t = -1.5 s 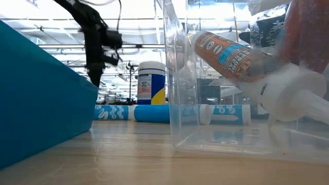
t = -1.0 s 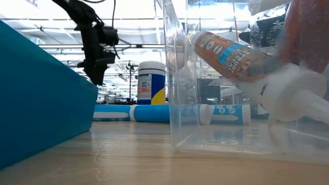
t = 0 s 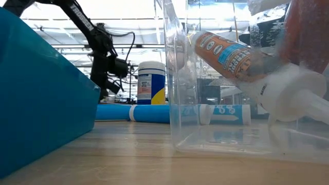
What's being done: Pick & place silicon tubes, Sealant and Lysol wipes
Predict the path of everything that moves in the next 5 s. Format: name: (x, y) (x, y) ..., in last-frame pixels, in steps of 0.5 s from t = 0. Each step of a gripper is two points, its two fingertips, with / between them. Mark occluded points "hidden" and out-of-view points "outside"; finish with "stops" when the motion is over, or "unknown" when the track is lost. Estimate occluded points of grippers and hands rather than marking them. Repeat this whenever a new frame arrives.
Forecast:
orange sealant tube with barcode: hidden hidden hidden (151, 9) (156, 12) (161, 14) (168, 15) (189, 9) (213, 3) hidden hidden
left gripper: (93, 108)/(99, 107) (112, 72)/(118, 69) (131, 37)/(138, 31) (148, 9)/(154, 1) (156, 12)/(161, 3) (163, 15)/(167, 5) (159, 19)/(159, 8) outside (121, 0)/(117, 0) (120, 11)/(116, 4) (119, 22)/(116, 8)
right gripper: (239, 36)/(248, 26) (231, 29)/(238, 17) (223, 22)/(229, 9) (214, 16)/(218, 2) (196, 9)/(200, 1) (177, 3)/(182, 0) (175, 3)/(182, 0) outside outside outside outside

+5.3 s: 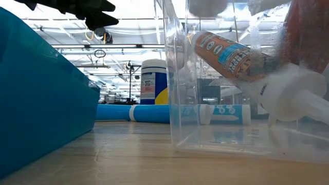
orange sealant tube with barcode: (208, 2) (231, 7) (231, 24) (230, 45) (232, 62) (228, 71) (219, 77) (222, 80) (229, 80) stops
clear plastic bin: (249, 80) (249, 80) (247, 81) (252, 83) (254, 84) stops

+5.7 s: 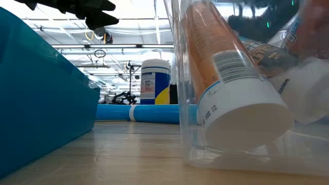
blue silicone tube: (170, 114) (170, 114) (170, 114) (170, 114) (169, 114) (167, 114) (166, 115) (163, 115) (159, 115) (156, 115) (156, 115)
left gripper: (119, 21)/(116, 7) (119, 21)/(116, 7) (119, 21)/(116, 7) (119, 21)/(116, 7) (120, 19)/(116, 6) (120, 16)/(117, 3) (121, 13)/(117, 1) (121, 14)/(117, 0) (121, 15)/(118, 1) stops
right gripper: (221, 51)/(231, 54) (239, 64)/(252, 65) (250, 79)/(263, 79) (252, 92)/(265, 92) (249, 99)/(262, 99) (245, 102)/(257, 102) (240, 105)/(253, 105) (239, 107)/(251, 107) (239, 109)/(250, 109) (239, 110)/(249, 110) (235, 113)/(245, 113)

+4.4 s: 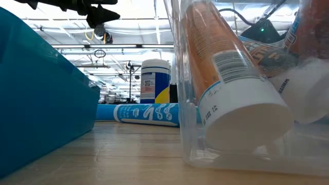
Lysol wipes canister: (155, 87) (155, 87) (155, 87) (151, 87) (144, 87) (139, 87) stops
left gripper: (121, 16)/(118, 2) (121, 16)/(118, 2) (120, 17)/(117, 2) (120, 18)/(117, 3) (120, 18)/(117, 3) (120, 17)/(117, 3) (120, 18)/(118, 3) (123, 26)/(123, 12) (127, 36)/(129, 24) (124, 37)/(127, 25) (121, 43)/(123, 33)
right gripper: (239, 110)/(249, 110) (236, 112)/(246, 112) (234, 113)/(244, 113) (234, 113)/(243, 113) (234, 113)/(242, 113) (234, 109)/(242, 109) (232, 95)/(240, 95) (225, 76)/(233, 76) (212, 66)/(221, 66) (194, 90)/(203, 90) (192, 103)/(201, 103)

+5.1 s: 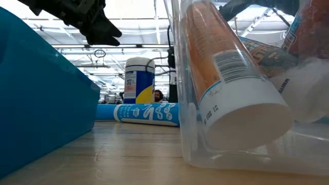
left gripper: (120, 44)/(122, 34) (120, 44)/(122, 34) (120, 44)/(123, 33) (121, 43)/(124, 31) (121, 42)/(124, 31) (121, 42)/(124, 30) (134, 30)/(137, 16) (163, 21)/(164, 8) (189, 16)/(189, 4) (200, 14)/(200, 3) (182, 10)/(186, 3)
right gripper: (193, 105)/(202, 105) (203, 87)/(212, 87) (209, 87)/(218, 87) (216, 87)/(225, 87) (216, 72)/(224, 71) (212, 46)/(219, 44) (206, 32)/(212, 28) (205, 29)/(211, 25) (205, 28)/(211, 24) (205, 29)/(211, 23) (206, 30)/(212, 20)

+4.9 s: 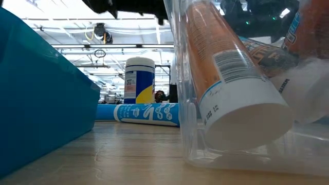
blue silicone tube: hidden (139, 27) (105, 25) (73, 21) (69, 15) (73, 11) (88, 11) (97, 10) hidden hidden hidden
teal plastic bin: (39, 95) (39, 95) (39, 95) (39, 95) (47, 93) (52, 92) (53, 91) (58, 90) (67, 90) (76, 90) (81, 90)
left gripper: (195, 10)/(195, 3) (131, 8)/(148, 7) (94, 8)/(120, 9) (59, 11)/(93, 15) (51, 7)/(94, 8) (46, 4)/(95, 4) outside outside outside outside outside
right gripper: (205, 30)/(211, 21) (211, 31)/(218, 15) (224, 37)/(233, 23) (236, 44)/(247, 29) (235, 40)/(248, 24) (234, 37)/(249, 22) (234, 37)/(249, 22) (234, 38)/(249, 22) (236, 39)/(249, 25) (237, 41)/(249, 27) (238, 42)/(249, 28)

